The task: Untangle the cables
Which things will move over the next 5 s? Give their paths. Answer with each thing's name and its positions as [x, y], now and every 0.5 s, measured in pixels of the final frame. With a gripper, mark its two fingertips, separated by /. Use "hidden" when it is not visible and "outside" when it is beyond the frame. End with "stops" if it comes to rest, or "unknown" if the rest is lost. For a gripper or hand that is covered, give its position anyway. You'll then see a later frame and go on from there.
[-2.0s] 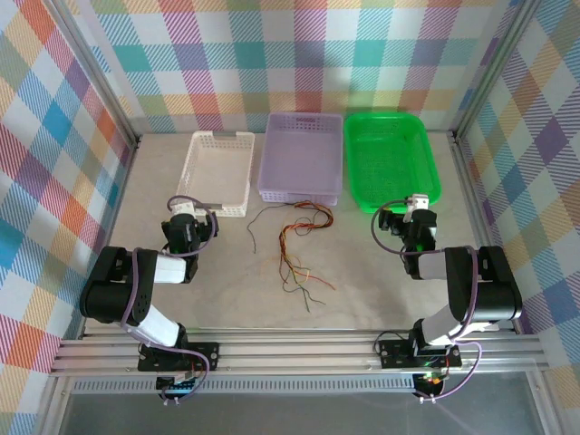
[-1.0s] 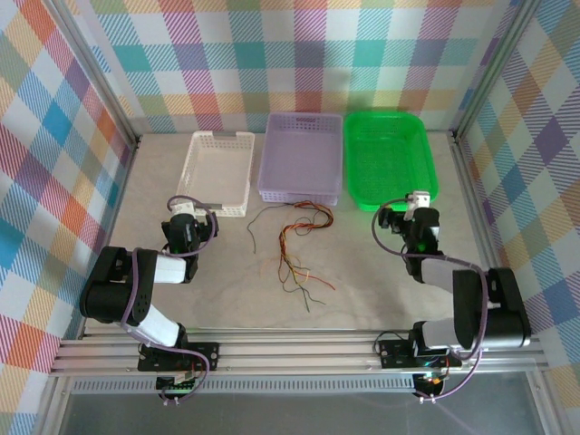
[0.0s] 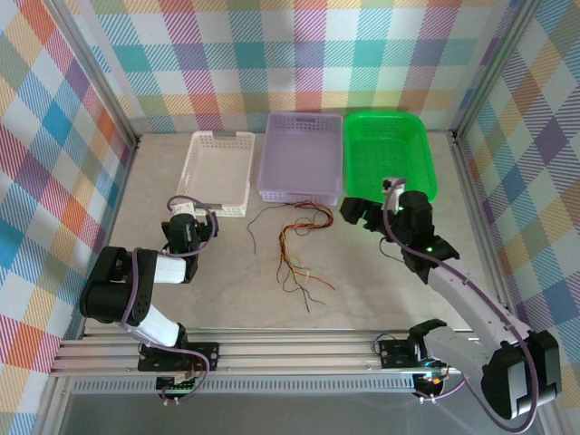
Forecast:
tangled bundle of red, black and yellow cables: [297, 243] [297, 243] [297, 243] [297, 243] [294, 245] [290, 247] [288, 243] [286, 232] [281, 224] [274, 227] [274, 227]
yellow cable: [299, 236] [299, 236] [299, 236] [299, 236] [296, 239] [292, 242] [288, 238] [284, 228] [278, 220] [273, 223] [274, 226]
robot's left gripper: [177, 219]/[207, 214] [177, 219]/[207, 214] [177, 219]/[207, 214] [177, 219]/[207, 214] [176, 219]/[207, 214] [169, 208]/[200, 200] [165, 209]/[191, 189] [205, 237]/[220, 218] [245, 244]/[254, 239] [252, 246]/[260, 244] [257, 243]/[257, 243]
robot's right gripper: [344, 201]/[368, 206] [318, 219]/[347, 222] [314, 216]/[340, 216] [317, 218]/[333, 217] [322, 218]/[323, 218] [318, 219]/[319, 219] [312, 205]/[312, 205] [308, 197]/[309, 197] [295, 178]/[295, 178] [284, 187]/[284, 187] [282, 189]/[282, 189]

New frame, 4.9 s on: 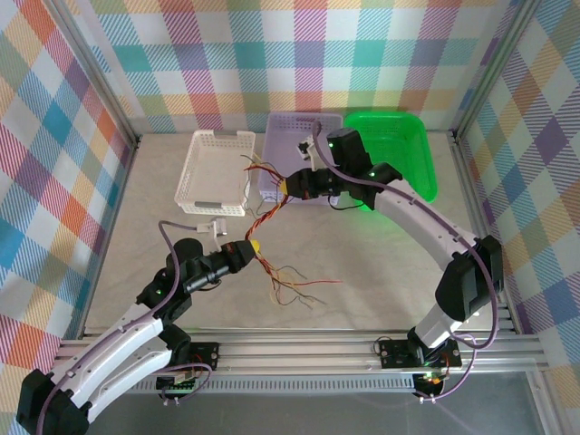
tangled bundle of red, black and yellow cables: [273, 227] [277, 225] [284, 227] [290, 232] [288, 229] [285, 226] [284, 228] [284, 222] [284, 216] stops
yellow cable: [273, 226] [277, 225] [284, 228] [291, 233] [289, 229] [286, 227] [285, 229] [286, 224] [286, 218] stops
robot's left gripper: [257, 244]/[258, 244] [259, 240]/[259, 240] [273, 237]/[273, 237] [281, 245]/[281, 245] [276, 241]/[276, 241] [274, 238]/[275, 238] [281, 241]/[281, 241] [278, 247]/[288, 250] [279, 252]/[288, 257] [282, 254]/[290, 257] [288, 251]/[289, 252]
robot's right gripper: [282, 189]/[283, 189] [287, 191]/[297, 190] [281, 217]/[287, 216] [273, 224]/[280, 222] [276, 228]/[286, 226] [271, 230]/[279, 229] [266, 225]/[270, 225] [270, 221]/[271, 221] [268, 210]/[269, 210] stops

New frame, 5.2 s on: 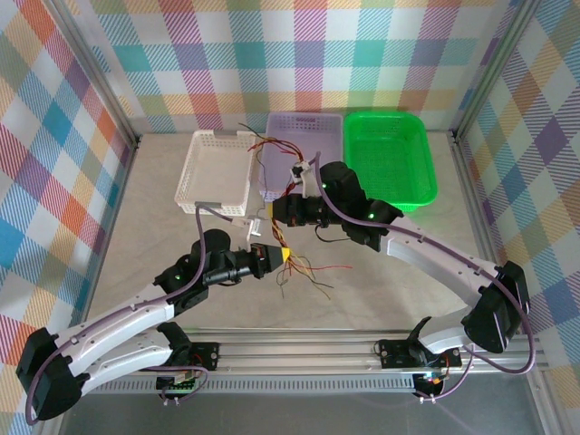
tangled bundle of red, black and yellow cables: [285, 211] [295, 241] [296, 254] [294, 255] [290, 258] [285, 261] [279, 262] [270, 260] [283, 255] [285, 254] [285, 242]
yellow cable: [287, 215] [300, 248] [303, 266] [302, 267] [300, 269] [298, 271] [285, 273] [275, 273] [302, 258] [304, 258] [319, 244]
robot's left gripper: [288, 252]/[288, 252] [289, 257]/[289, 258] [291, 261]/[291, 261] [291, 261]/[291, 261] [290, 260]/[290, 260] [283, 263]/[283, 263] [271, 267]/[271, 267] [254, 256]/[255, 256] [272, 250]/[272, 250] [274, 249]/[274, 249] [268, 248]/[268, 248]
robot's right gripper: [269, 209]/[271, 209] [295, 216]/[305, 216] [296, 239]/[302, 239] [290, 239]/[295, 237] [285, 239]/[287, 238] [293, 239]/[293, 239] [329, 227]/[330, 227] [349, 218]/[349, 218] [296, 236]/[305, 232] [283, 240]/[293, 235] [291, 241]/[291, 240]

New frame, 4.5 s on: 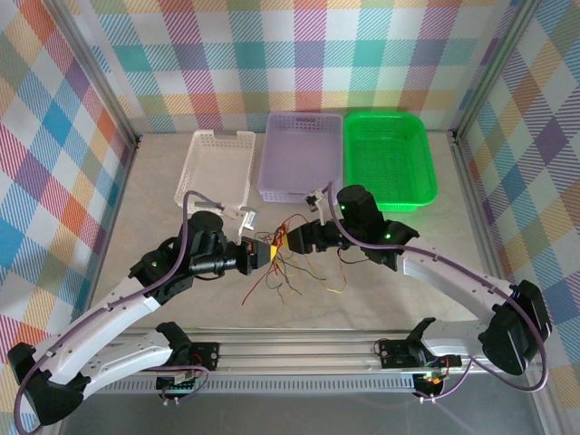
tangled bundle of red, black and yellow cables: [285, 254] [285, 242] [286, 231] [284, 229] [281, 227] [262, 243] [239, 264] [231, 271] [247, 268] [258, 267] [259, 268]
yellow cable: [304, 258] [319, 244] [335, 230] [365, 227] [395, 224] [421, 227] [446, 231] [440, 218] [419, 189] [407, 167] [401, 161]
robot's left gripper: [274, 249]/[274, 249] [268, 248]/[269, 248] [241, 236]/[241, 236] [202, 221]/[202, 221] [180, 220]/[180, 220] [166, 223]/[166, 223] [147, 228]/[147, 228] [188, 228]/[188, 228] [234, 213]/[234, 213] [254, 204]/[254, 204] [258, 209]/[258, 209]
robot's right gripper: [283, 240]/[293, 235] [290, 241]/[291, 241] [339, 213]/[339, 213] [392, 205]/[392, 206] [418, 207]/[419, 208] [450, 210]/[451, 210] [471, 218]/[472, 219] [456, 204]/[457, 205] [436, 181]/[437, 182] [423, 155]/[423, 156] [408, 141]/[409, 142]

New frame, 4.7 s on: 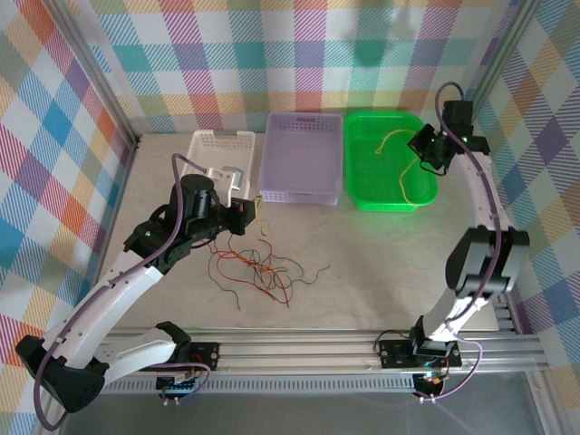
tangled bundle of red, black and yellow cables: [259, 267] [259, 268] [260, 268] [260, 268] [261, 268] [264, 265] [270, 254] [275, 248] [278, 250] [285, 252] [296, 256]
yellow cable: [404, 160] [399, 161] [393, 161] [388, 161] [376, 157] [372, 154] stops
robot's left gripper: [255, 205]/[255, 205] [258, 210]/[258, 210] [260, 211]/[260, 211] [262, 213]/[262, 213] [265, 215]/[265, 215] [270, 209]/[270, 209] [273, 189]/[273, 189] [275, 185]/[275, 185] [255, 179]/[255, 179] [233, 178]/[241, 176] [257, 215]/[278, 216]
robot's right gripper: [417, 146]/[417, 146] [403, 143]/[403, 144] [396, 138]/[399, 140] [390, 136]/[403, 142] [387, 109]/[405, 120] [316, 197]/[331, 196] [274, 266]/[285, 252] [268, 249]/[282, 238] [277, 241]/[279, 240] [284, 247]/[286, 246] [297, 245]/[298, 244]

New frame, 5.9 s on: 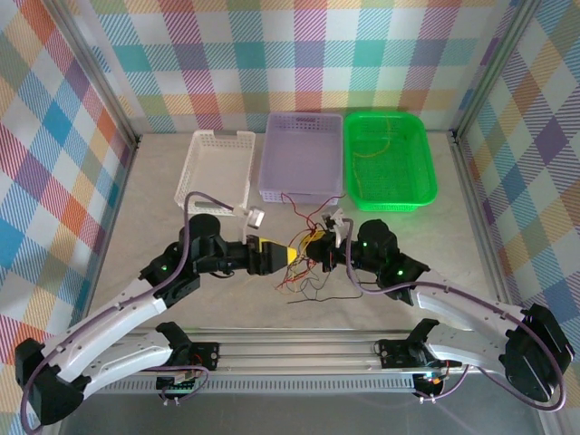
tangled bundle of red, black and yellow cables: [306, 260] [303, 263] [300, 262] [299, 263] [296, 267] [293, 264] [284, 265] [286, 266] [289, 267] stops
robot's left gripper: [285, 249]/[296, 254] [291, 257]/[303, 264] [298, 258]/[298, 258] [291, 252]/[291, 252] [293, 251]/[293, 251] [289, 249]/[289, 249] [280, 248]/[281, 248] [285, 242]/[285, 242] [291, 248]/[291, 248] [294, 252]/[294, 252] [294, 252]/[294, 252]
robot's right gripper: [301, 241]/[302, 240] [293, 241]/[294, 240] [290, 242]/[291, 241] [305, 235]/[315, 229] [326, 230]/[341, 222] [356, 205]/[380, 206] [348, 202]/[370, 204] [311, 225]/[328, 219] [299, 221]/[315, 223] [295, 211]/[306, 217] [289, 214]/[298, 220]

